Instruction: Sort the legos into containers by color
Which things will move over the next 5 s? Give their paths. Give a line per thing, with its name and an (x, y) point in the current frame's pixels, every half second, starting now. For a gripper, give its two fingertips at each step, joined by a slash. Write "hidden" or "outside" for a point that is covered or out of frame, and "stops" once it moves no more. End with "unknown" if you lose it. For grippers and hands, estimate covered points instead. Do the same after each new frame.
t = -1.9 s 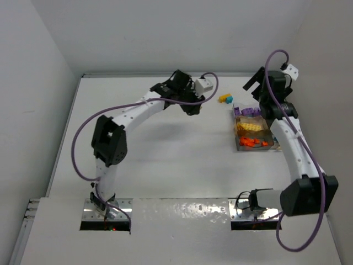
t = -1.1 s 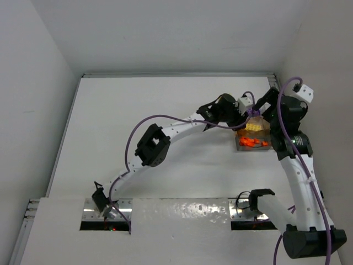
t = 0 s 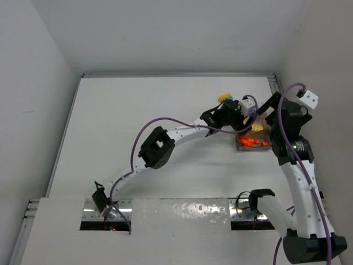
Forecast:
long yellow lego: (224, 98) (224, 98) (224, 98) (224, 98) (224, 98) (223, 98) (222, 97) (196, 97) (188, 102) (185, 108) (178, 107)
robot's left gripper: (243, 117)/(251, 128) (222, 104)/(230, 114) (172, 99)/(178, 104) (163, 108)/(168, 112) (161, 107)/(167, 110) (162, 106)/(167, 109) (160, 106)/(167, 110) (165, 110)/(173, 117) (172, 107)/(179, 113) (180, 111)/(183, 113) (170, 108)/(174, 110)
robot's right gripper: (267, 104)/(286, 118) (265, 78)/(286, 91) (237, 83)/(250, 88) (226, 99)/(237, 98) (226, 99)/(235, 97) (227, 100)/(232, 99) (226, 100)/(230, 99) (205, 100)/(210, 100) (187, 113)/(191, 113) (186, 114)/(191, 113) (193, 120)/(198, 120)

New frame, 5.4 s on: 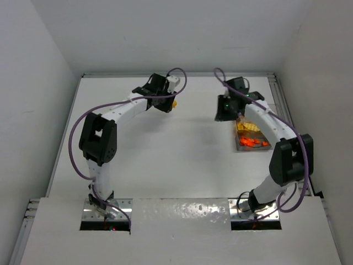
long yellow lego: (173, 104) (173, 107) (174, 108) (174, 109) (176, 110) (192, 105) (220, 104) (244, 109) (249, 121) (250, 129) (250, 129)
robot's left gripper: (166, 107)/(170, 109) (167, 109)/(170, 111) (167, 110)/(171, 112) (168, 111)/(171, 113) (170, 112)/(173, 114) (179, 111)/(181, 113) (233, 109)/(235, 112) (243, 111)/(245, 114) (244, 117)/(249, 122) (242, 113)/(250, 124) (180, 79)/(193, 90)
robot's right gripper: (219, 118)/(224, 119) (276, 117)/(280, 121) (278, 112)/(281, 116) (276, 106)/(282, 113) (274, 103)/(282, 113) (270, 107)/(280, 117) (277, 102)/(288, 114) (282, 102)/(295, 115) (279, 107)/(294, 120) (278, 106)/(294, 119) (269, 118)/(288, 130)

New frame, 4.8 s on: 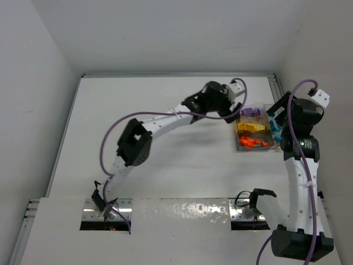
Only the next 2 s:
robot's left gripper: (229, 103)/(238, 114) (142, 99)/(158, 109) (112, 127)/(131, 134) (111, 130)/(130, 136) (111, 130)/(130, 136)
robot's right gripper: (277, 105)/(294, 118) (262, 144)/(281, 157) (264, 162)/(280, 179) (268, 167)/(283, 184) (270, 166)/(285, 185)

